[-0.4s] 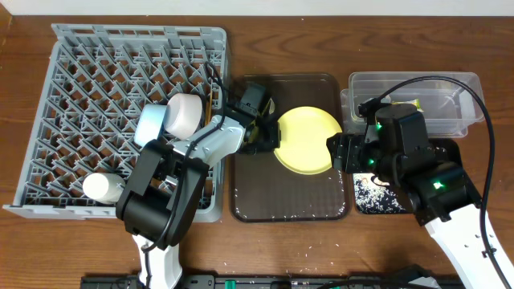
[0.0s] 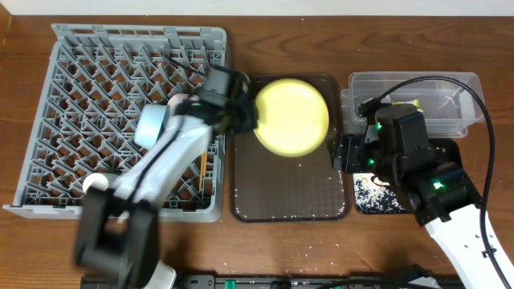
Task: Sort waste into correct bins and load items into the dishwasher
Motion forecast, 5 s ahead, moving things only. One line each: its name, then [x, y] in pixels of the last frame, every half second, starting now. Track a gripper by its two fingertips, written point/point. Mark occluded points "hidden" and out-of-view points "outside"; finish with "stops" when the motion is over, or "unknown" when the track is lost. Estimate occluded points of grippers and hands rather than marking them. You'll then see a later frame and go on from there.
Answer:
yellow plate: [291, 117] [252, 124] [214, 131] [196, 137] stops
robot's left gripper: [264, 112]/[265, 112] [151, 94]/[153, 93] [141, 112]/[142, 112] [164, 117]/[166, 117] [177, 121]/[204, 122] [133, 170]/[179, 165] [112, 176]/[161, 164] [90, 179]/[131, 158] [110, 170]/[148, 153] stops
robot's right gripper: [329, 142]/[358, 143] [329, 142]/[358, 142] [329, 142]/[358, 142] [328, 140]/[358, 141] [328, 140]/[358, 141] [324, 143]/[364, 144] [324, 143]/[364, 144] [324, 143]/[364, 144] [324, 143]/[364, 144] [326, 152]/[367, 149] [347, 169]/[389, 148]

